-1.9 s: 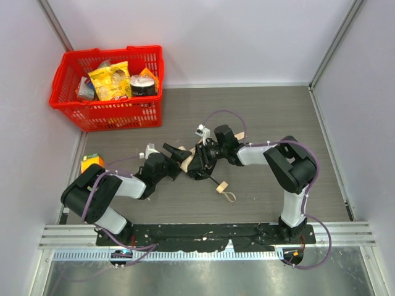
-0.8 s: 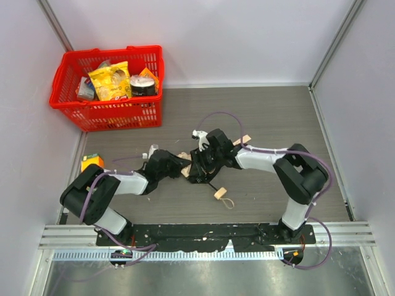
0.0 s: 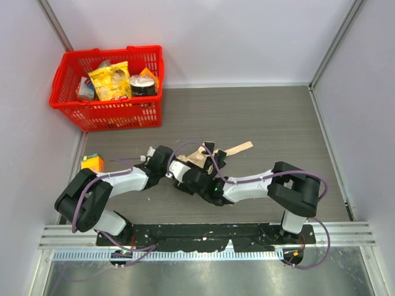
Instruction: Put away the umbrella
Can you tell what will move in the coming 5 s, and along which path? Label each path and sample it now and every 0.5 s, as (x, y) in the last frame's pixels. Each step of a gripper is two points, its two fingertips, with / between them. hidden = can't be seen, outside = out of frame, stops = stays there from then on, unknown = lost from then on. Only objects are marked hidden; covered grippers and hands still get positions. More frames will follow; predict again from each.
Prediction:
beige and black folding umbrella: (201, 165) (201, 164) (203, 164) (205, 166) (206, 163) (208, 162) (211, 162) (214, 162) (215, 161) (215, 162) (215, 158)
robot's left gripper: (185, 169)/(187, 165) (185, 171)/(187, 166) (177, 177)/(183, 161) (175, 177)/(183, 162) (186, 170)/(193, 156) (176, 170)/(186, 165) (180, 165)/(193, 160) (194, 165)/(197, 164) (205, 170)/(205, 170) (190, 181)/(203, 183) (198, 168)/(203, 167)
robot's right gripper: (186, 181)/(194, 169) (192, 172)/(193, 170) (193, 175)/(197, 171) (195, 172)/(199, 168) (197, 169)/(200, 167) (201, 164)/(204, 164) (208, 160)/(211, 160) (211, 160)/(215, 159) (210, 158)/(214, 156) (211, 158)/(215, 156) (208, 156)/(211, 153)

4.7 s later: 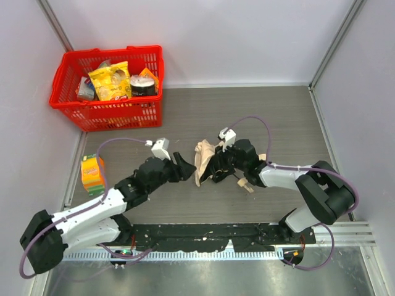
beige and black folding umbrella: (215, 163) (215, 155) (215, 148) (215, 149) (214, 150) (211, 154) (210, 158) (212, 162) (213, 163) (213, 165) (210, 165)
robot's left gripper: (185, 168)/(196, 167) (206, 169)/(208, 169) (210, 161)/(213, 160) (192, 171)/(202, 169) (190, 145)/(196, 126) (194, 157)/(204, 138) (195, 163)/(206, 146) (194, 164)/(198, 158) (193, 169)/(199, 161) (191, 173)/(195, 168) (192, 175)/(195, 171)
robot's right gripper: (211, 159)/(215, 156) (204, 152)/(208, 149) (209, 148)/(213, 144) (212, 149)/(216, 146) (210, 146)/(214, 142) (208, 151)/(211, 146) (205, 154)/(208, 149) (199, 162)/(199, 162) (204, 161)/(214, 155) (202, 161)/(213, 154) (200, 166)/(212, 157)

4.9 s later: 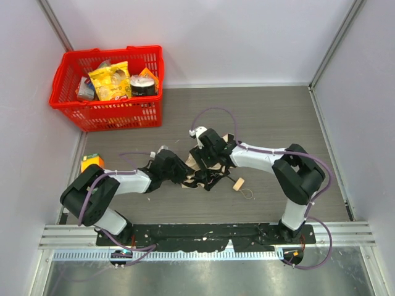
beige and black folding umbrella: (210, 165) (208, 165) (209, 161) (227, 131) (233, 130) (235, 130) (233, 131) (230, 132) (231, 133) (235, 125) (234, 132)
robot's left gripper: (192, 175)/(195, 172) (193, 174)/(196, 170) (189, 173)/(196, 169) (216, 138)/(222, 134) (209, 141)/(220, 137) (194, 155)/(207, 151) (186, 172)/(199, 167) (181, 167)/(195, 164) (182, 163)/(196, 159) (184, 156)/(198, 152) (185, 154)/(198, 150)
robot's right gripper: (200, 166)/(212, 157) (202, 163)/(204, 161) (205, 157)/(209, 153) (221, 126)/(226, 123) (224, 99)/(227, 97) (233, 126)/(248, 122) (225, 133)/(239, 129) (227, 135)/(228, 134) (230, 135)/(233, 134) (236, 103)/(236, 103) (236, 145)/(251, 142)

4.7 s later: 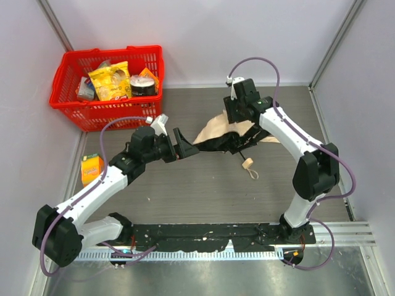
beige and black folding umbrella: (233, 132) (234, 132) (234, 132) (234, 131) (226, 124) (216, 115) (214, 113) (215, 111) (215, 115) (212, 120) (210, 120)
robot's left gripper: (185, 154)/(198, 150) (187, 156)/(199, 151) (187, 156)/(199, 151) (188, 155)/(199, 150) (184, 143)/(195, 136) (184, 127)/(193, 114) (186, 129)/(198, 121) (153, 132)/(167, 128) (155, 132)/(170, 126) (190, 130)/(204, 123) (195, 128)/(206, 119)
robot's right gripper: (230, 119)/(239, 117) (239, 157)/(245, 156) (237, 152)/(246, 151) (238, 150)/(243, 150) (234, 147)/(235, 147) (221, 132)/(221, 132) (213, 132)/(214, 132) (220, 129)/(221, 129) (224, 135)/(224, 134) (218, 139)/(219, 139) (211, 143)/(212, 143)

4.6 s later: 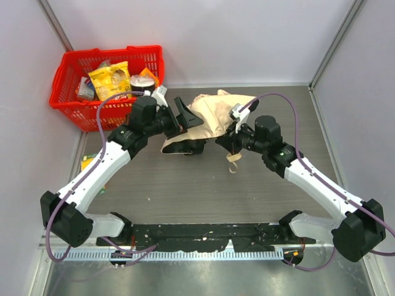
beige and black folding umbrella: (210, 121) (210, 120) (209, 119) (208, 119) (207, 124) (205, 126) (206, 123) (201, 123) (191, 130) (182, 139) (181, 141)
robot's left gripper: (187, 130)/(203, 121) (198, 127)/(207, 119) (190, 124)/(196, 118) (186, 127)/(197, 119) (182, 119)/(195, 106) (185, 125)/(199, 110) (197, 121)/(207, 112) (198, 120)/(203, 116) (184, 128)/(191, 124) (180, 135)/(186, 129) (180, 135)/(186, 129)
robot's right gripper: (217, 140)/(217, 140) (209, 144)/(210, 144) (204, 143)/(204, 143) (208, 140)/(209, 140) (213, 141)/(214, 140) (210, 144)/(211, 143) (205, 148)/(206, 148) (205, 150)/(211, 145) (188, 124)/(202, 115) (179, 146)/(191, 135) (177, 139)/(192, 128)

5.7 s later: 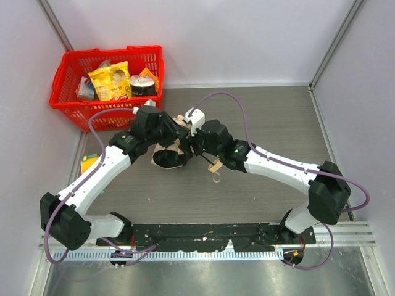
beige and black folding umbrella: (181, 142) (183, 142) (188, 142) (230, 112) (227, 127) (211, 148) (204, 153) stops
robot's left gripper: (182, 137)/(188, 132) (184, 137)/(189, 131) (190, 139)/(197, 132) (167, 120)/(181, 116) (153, 151)/(169, 146) (149, 165)/(164, 156) (166, 185)/(175, 170) (178, 179)/(184, 164) (180, 167)/(188, 155) (181, 164)/(190, 153) (185, 160)/(189, 155)
robot's right gripper: (181, 146)/(193, 136) (183, 143)/(189, 137) (192, 143)/(195, 140) (237, 114)/(241, 111) (219, 142)/(220, 139) (200, 168)/(201, 164) (196, 176)/(198, 172) (193, 174)/(195, 171) stops

